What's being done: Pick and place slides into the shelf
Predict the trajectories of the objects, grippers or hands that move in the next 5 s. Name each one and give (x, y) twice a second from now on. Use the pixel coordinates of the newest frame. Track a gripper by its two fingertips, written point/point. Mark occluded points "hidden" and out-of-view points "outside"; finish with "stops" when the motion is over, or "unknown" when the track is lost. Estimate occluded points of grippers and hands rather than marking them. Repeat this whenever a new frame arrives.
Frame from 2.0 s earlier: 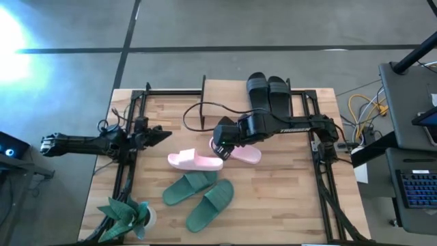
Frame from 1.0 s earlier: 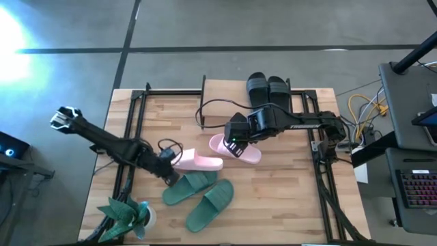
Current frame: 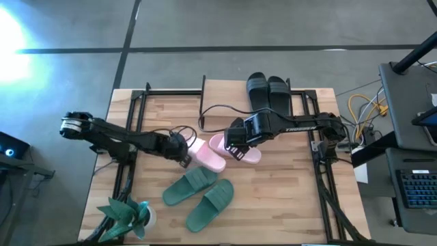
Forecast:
pink slide: (236, 148) (236, 148) (236, 148) (236, 148) (234, 151) (229, 156) stops
robot's left gripper: (185, 154)/(185, 154) (183, 152)/(183, 152) (187, 168)/(187, 168) (184, 168)/(184, 168) (184, 167)/(184, 167) (184, 167)/(184, 167) (188, 170)/(188, 170) (182, 160)/(182, 160) (190, 148)/(190, 148) (188, 157)/(188, 157) (180, 175)/(180, 175)
robot's right gripper: (242, 143)/(248, 137) (243, 152)/(248, 146) (241, 165)/(246, 158) (237, 156)/(242, 152) (227, 152)/(231, 149) (211, 158)/(214, 155) (220, 166)/(223, 162) (216, 164)/(219, 159) (216, 162)/(218, 157) (201, 155)/(205, 154) (198, 144)/(206, 146)

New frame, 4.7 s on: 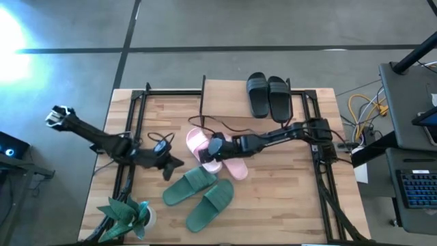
pink slide: (229, 156) (227, 157) (222, 156) (216, 155) (216, 155) (216, 155) (216, 152) (222, 131) (227, 110) (233, 103) (234, 102)
pink slide: (204, 151) (202, 151) (198, 151) (192, 152) stops
robot's left gripper: (184, 164)/(184, 164) (180, 176)/(180, 176) (180, 178)/(180, 178) (178, 176)/(178, 176) (176, 174)/(176, 174) (173, 171)/(173, 171) (172, 173)/(172, 173) (175, 175)/(175, 175) stops
robot's right gripper: (201, 155)/(207, 155) (197, 145)/(204, 149) (183, 139)/(189, 144) (201, 144)/(210, 146) (205, 147)/(212, 153) (211, 140)/(216, 147) (213, 142)/(213, 142) (229, 149)/(229, 149) (233, 96)/(233, 96) (235, 92)/(235, 93) (234, 90)/(236, 95)

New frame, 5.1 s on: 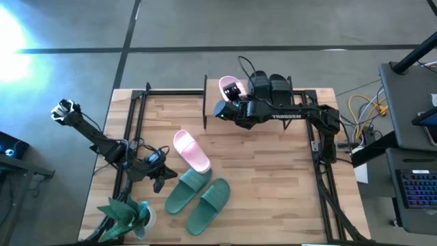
pink slide: (234, 101) (226, 100) (222, 99) (223, 99) (223, 99) (224, 99) (234, 96) (241, 93) stops
robot's left gripper: (178, 176)/(178, 176) (179, 174)/(179, 174) (179, 174)/(179, 174) (181, 170)/(181, 170) (182, 170)/(182, 170) (187, 172)/(187, 172) (191, 175)/(191, 175) (191, 174)/(191, 174) (192, 143)/(192, 143) (194, 107)/(194, 107) (200, 109)/(200, 109)
robot's right gripper: (233, 89)/(236, 94) (223, 80)/(230, 83) (228, 93)/(234, 96) (212, 93)/(218, 90) (213, 93)/(213, 93) (205, 103)/(205, 103) (216, 86)/(217, 85) (219, 96)/(219, 96) (227, 77)/(227, 77) (241, 76)/(241, 76) (248, 68)/(248, 68)

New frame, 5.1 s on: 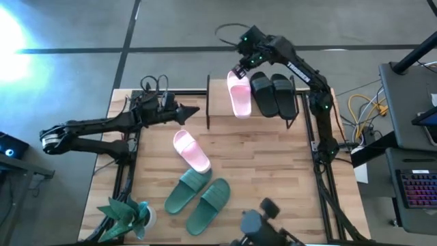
pink slide: (240, 94) (242, 95) (246, 93) (255, 93) stops
wooden shelf with black frame: (251, 99) (252, 99) (255, 99) (264, 99) stops
black slide: (264, 94) (264, 94) (269, 94) (278, 94) stops
black slide: (284, 96) (284, 96) (289, 96) (297, 97) stops
robot's left gripper: (199, 106)/(199, 106) (196, 101)/(196, 101) (197, 102)/(197, 102) (197, 104)/(197, 104) (207, 95)/(207, 95) (220, 95)/(220, 95) (227, 101)/(227, 101) (226, 101)/(226, 101) (225, 101)/(225, 101) stops
robot's right gripper: (241, 67)/(241, 67) (224, 84)/(224, 84) (230, 87)/(230, 87) (239, 87)/(239, 86) (239, 85)/(239, 85) (239, 86)/(239, 86) (240, 86)/(240, 85) (241, 87)/(241, 87) (243, 85)/(243, 85) (244, 84)/(244, 84) (239, 82)/(239, 82)

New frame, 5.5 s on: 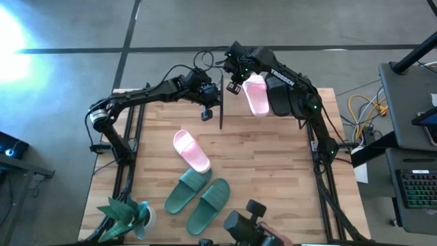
robot's left gripper: (221, 102)/(221, 102) (221, 103)/(221, 103) (220, 101)/(220, 101) (218, 100)/(218, 100) (214, 98)/(214, 98) (192, 111)/(192, 111) (180, 124)/(182, 127) (178, 124)/(182, 131) (180, 134)/(185, 141) (181, 142)/(186, 149) (185, 142)/(190, 148)
robot's right gripper: (235, 80)/(235, 80) (243, 82)/(243, 82) (241, 84)/(241, 84) (228, 90)/(228, 90) (220, 93)/(220, 93) (228, 85)/(228, 85) (228, 86)/(228, 86) (236, 87)/(236, 87) (245, 93)/(245, 92) stops

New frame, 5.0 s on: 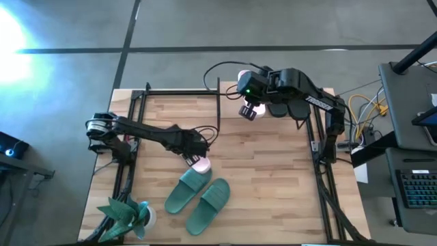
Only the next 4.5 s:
pink slide: (192, 152) (193, 152) (188, 143) (205, 116) (225, 91) (231, 87) (232, 90) (230, 90) stops
robot's left gripper: (185, 142)/(190, 148) (184, 142)/(187, 146) (185, 129)/(185, 130) (203, 97)/(203, 97) (221, 74)/(221, 74) (227, 72)/(227, 72) (227, 75)/(227, 75) (223, 78)/(223, 78) (226, 79)/(226, 79) (219, 75)/(220, 78)
robot's right gripper: (248, 94)/(248, 94) (248, 94)/(248, 94) (250, 90)/(250, 90) (268, 72)/(268, 72) (273, 68)/(273, 68) (276, 64)/(277, 64) (281, 60)/(281, 59) (283, 57)/(283, 57) (276, 68)/(276, 67) (274, 74)/(274, 74)

